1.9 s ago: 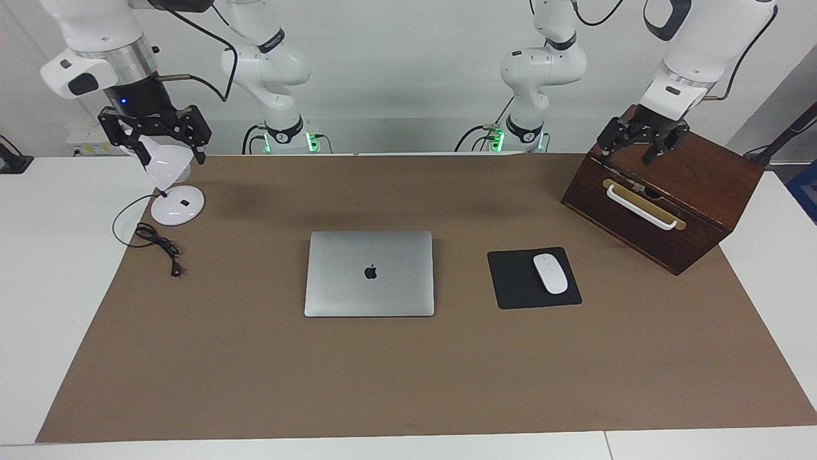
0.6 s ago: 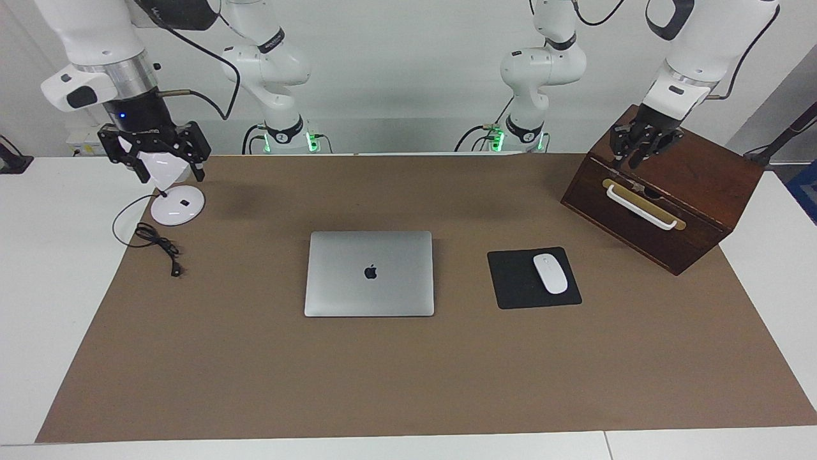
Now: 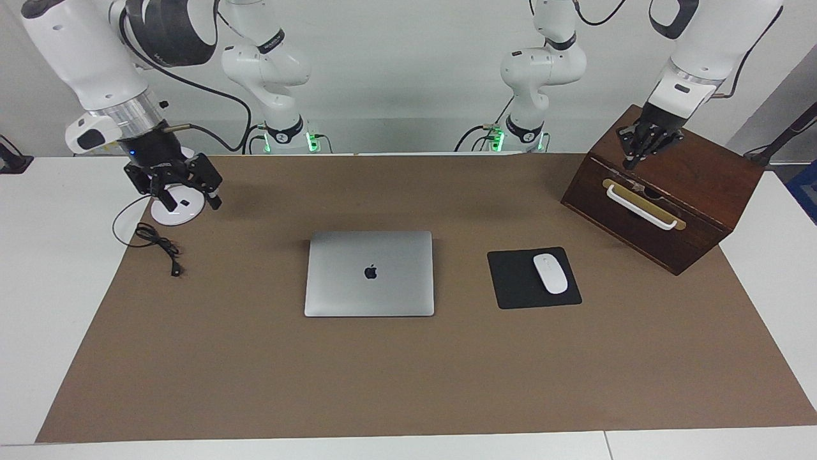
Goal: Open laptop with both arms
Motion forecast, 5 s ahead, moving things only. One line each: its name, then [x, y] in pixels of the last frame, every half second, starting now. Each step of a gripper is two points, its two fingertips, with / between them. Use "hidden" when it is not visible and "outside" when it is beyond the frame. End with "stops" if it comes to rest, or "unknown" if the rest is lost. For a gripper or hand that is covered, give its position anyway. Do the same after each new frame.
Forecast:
robot's left gripper: [628, 166]/[628, 166] [634, 176]/[634, 176] [607, 187]/[607, 187] [566, 197]/[566, 197] [527, 207]/[527, 207] [490, 216]/[490, 216] [459, 227]/[460, 227] [438, 222]/[438, 222] [432, 229]/[433, 229] [427, 237]/[427, 237] [424, 243]/[424, 243]
robot's right gripper: [176, 209]/[217, 207] [226, 212]/[250, 217] [272, 202]/[287, 211] [296, 203]/[310, 210] [321, 206]/[333, 213] [342, 209]/[354, 218] [345, 218]/[358, 228] [345, 221]/[358, 232] [346, 225]/[359, 236] stops

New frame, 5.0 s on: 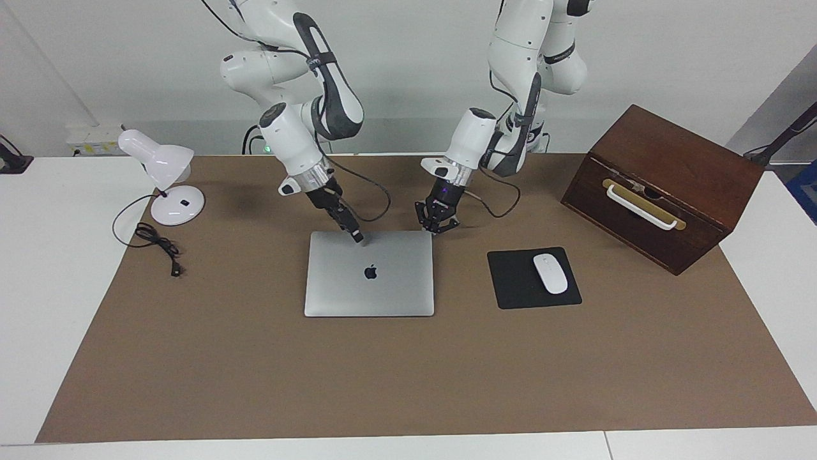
robot's right gripper: [346, 229]/[359, 240] [346, 229]/[359, 240] [346, 229]/[359, 240] [348, 233]/[361, 244] [351, 235]/[364, 246] [359, 247]/[372, 256] [363, 260]/[376, 267] [370, 270]/[382, 275] [361, 284]/[371, 289] [387, 271]/[398, 273] [381, 244]/[398, 231]

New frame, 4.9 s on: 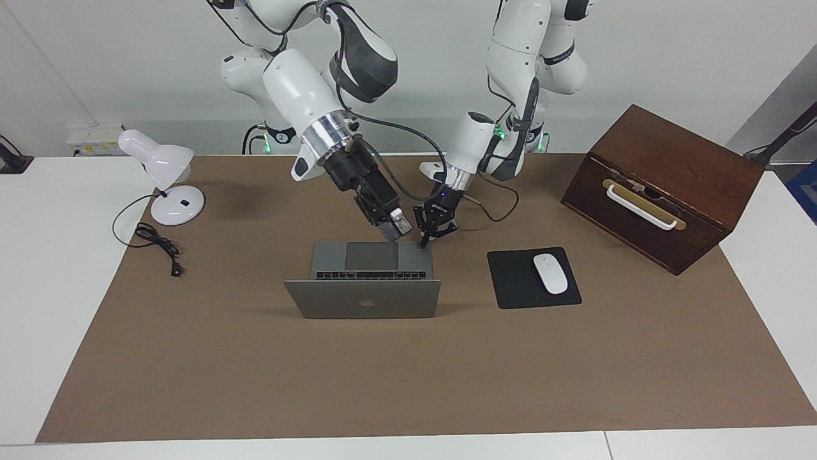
robot's left gripper: [422, 247]/[423, 247] [428, 253]/[428, 253] [435, 251]/[435, 251] [455, 241]/[456, 241] [491, 228]/[491, 228] [532, 209]/[544, 211] [566, 194]/[607, 197] [614, 176]/[653, 175] [629, 156]/[669, 153] [639, 155]/[677, 151] [638, 155]/[677, 151]
robot's right gripper: [394, 241]/[406, 233] [318, 270]/[352, 251] [240, 252]/[283, 237] [156, 205]/[205, 200] [136, 149]/[185, 149] [173, 156]/[220, 158] [169, 165]/[217, 166] [164, 165]/[212, 166] [163, 166]/[212, 167] [164, 175]/[212, 177] [163, 176]/[211, 178]

